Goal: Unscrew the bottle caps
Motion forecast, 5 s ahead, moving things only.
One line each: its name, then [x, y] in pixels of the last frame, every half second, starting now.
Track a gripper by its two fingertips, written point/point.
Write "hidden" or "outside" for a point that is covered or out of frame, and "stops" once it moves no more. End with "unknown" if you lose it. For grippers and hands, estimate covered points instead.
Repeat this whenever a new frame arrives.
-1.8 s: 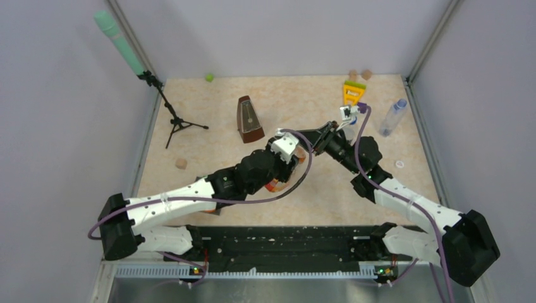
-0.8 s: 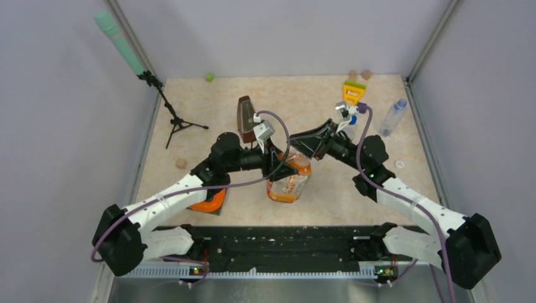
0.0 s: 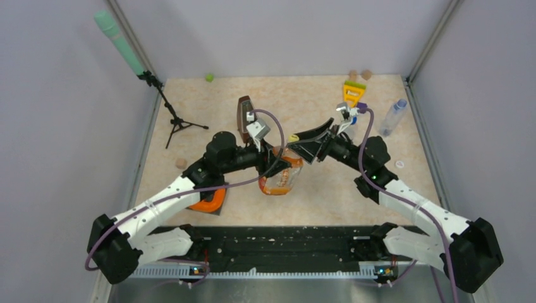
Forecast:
robot's left gripper: [284, 155]/[290, 163] [286, 160]/[295, 169] [281, 153]/[292, 162] [285, 155]/[295, 164] [285, 155]/[295, 164] [290, 158]/[295, 167] stops

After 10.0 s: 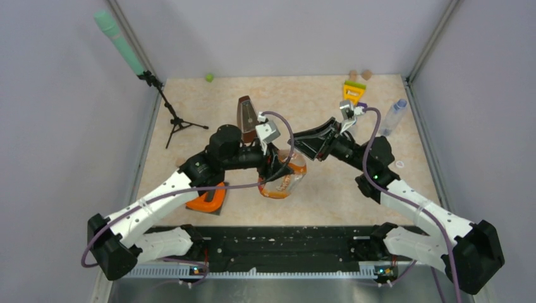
robot's left gripper: [288, 159]/[293, 170] [291, 156]/[296, 167] [292, 153]/[300, 164] [290, 148]/[299, 159] [291, 150]/[299, 161] [291, 153]/[299, 164] [291, 153]/[299, 164] [293, 155]/[300, 166] [299, 165]/[301, 175] [297, 160]/[302, 171] [292, 158]/[300, 169]
robot's right gripper: [289, 140]/[290, 136] [288, 142]/[293, 135] [294, 136]/[300, 130] [296, 134]/[299, 131] [295, 134]/[299, 130] [295, 133]/[299, 130] [294, 135]/[298, 132] [294, 136]/[297, 133] [293, 144]/[294, 139] [293, 144]/[297, 134] [292, 138]/[298, 130]

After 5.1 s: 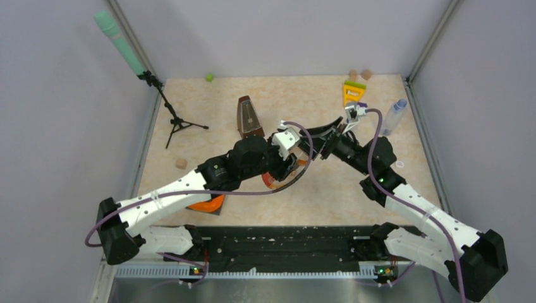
clear bottle with orange label: [286, 165] [284, 162] [284, 162] [284, 163] [287, 171] [288, 180] [289, 187] [289, 193] [289, 195] [289, 195] [293, 185]
yellow bottle cap: [303, 137] [302, 136] [301, 136] [301, 136] [300, 142] [301, 150] [303, 157] [304, 164] [306, 166] [307, 167] [307, 155]
robot's left gripper: [289, 155]/[298, 166] [287, 150]/[296, 160] [287, 150]/[296, 161] [288, 152]/[296, 163] [291, 159]/[295, 171] [294, 168]/[295, 180] [297, 177]/[294, 187] [297, 182]/[293, 192] [298, 185]/[292, 194] [299, 186]/[293, 195] [300, 173]/[299, 183]
robot's right gripper: [292, 138]/[299, 131] [295, 136]/[299, 132] [297, 134]/[301, 131] [296, 136]/[299, 133] [295, 142]/[297, 137] [295, 151]/[296, 145] [297, 159]/[296, 153] [299, 166]/[297, 159] [301, 170]/[298, 162] [302, 172]/[299, 163] [301, 157]/[301, 148]

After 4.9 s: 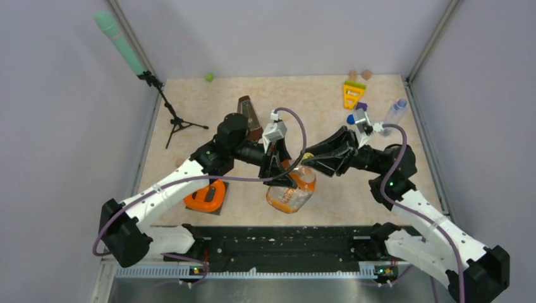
clear bottle with orange label: [292, 186] [294, 178] [291, 172] [291, 170] [293, 176] [291, 187] [291, 192] [292, 194] [293, 196] [294, 193] [296, 176]
yellow bottle cap: [307, 157] [307, 146] [307, 142] [305, 141] [309, 147] [310, 159] [311, 165] [312, 167] [314, 169] [314, 167] [315, 146]
robot's left gripper: [301, 175]/[298, 185] [300, 169]/[302, 180] [296, 162]/[301, 173] [296, 160]/[301, 171] [299, 166]/[301, 178] [300, 177]/[298, 188] [301, 181]/[297, 192] [302, 184]/[296, 194] [303, 185]/[297, 195] [304, 185]/[298, 195] [303, 166]/[305, 177]
robot's right gripper: [302, 159]/[301, 151] [300, 147]/[302, 138] [299, 144]/[302, 136] [300, 141]/[302, 137] [301, 148]/[301, 143] [302, 162]/[301, 155] [304, 167]/[302, 159] [306, 170]/[303, 162] [308, 172]/[304, 164] [308, 172]/[305, 164] [307, 145]/[309, 134]

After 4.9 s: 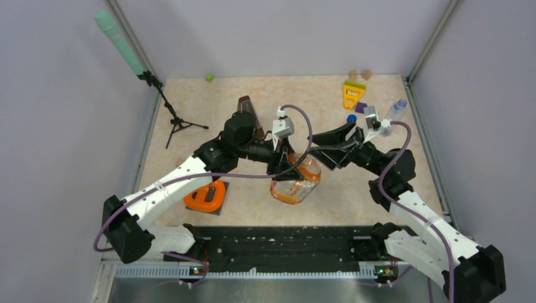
clear bottle with orange label: [296, 177] [295, 170] [293, 167] [293, 167] [294, 179] [294, 189] [293, 192] [296, 184] [297, 176] [296, 171] [295, 170]
yellow bottle cap: [316, 146] [313, 140] [312, 138] [311, 138] [312, 150] [314, 160] [314, 163] [315, 153] [315, 146] [315, 141] [314, 140]
robot's left gripper: [304, 167]/[305, 178] [300, 159]/[306, 170] [297, 155]/[305, 165] [297, 155]/[305, 166] [300, 167]/[300, 178] [304, 178]/[300, 188] [302, 182]/[297, 191] [305, 173]/[303, 183] [305, 169]/[307, 180] [301, 160]/[307, 171] [300, 159]/[307, 170]
robot's right gripper: [307, 147]/[308, 136] [305, 140]/[309, 132] [305, 138]/[309, 132] [307, 135]/[309, 132] [306, 149]/[305, 143] [309, 161]/[307, 154] [309, 165]/[306, 158] [310, 154]/[309, 147] [308, 146]/[310, 137] [308, 142]/[311, 135] [309, 139]/[311, 135]

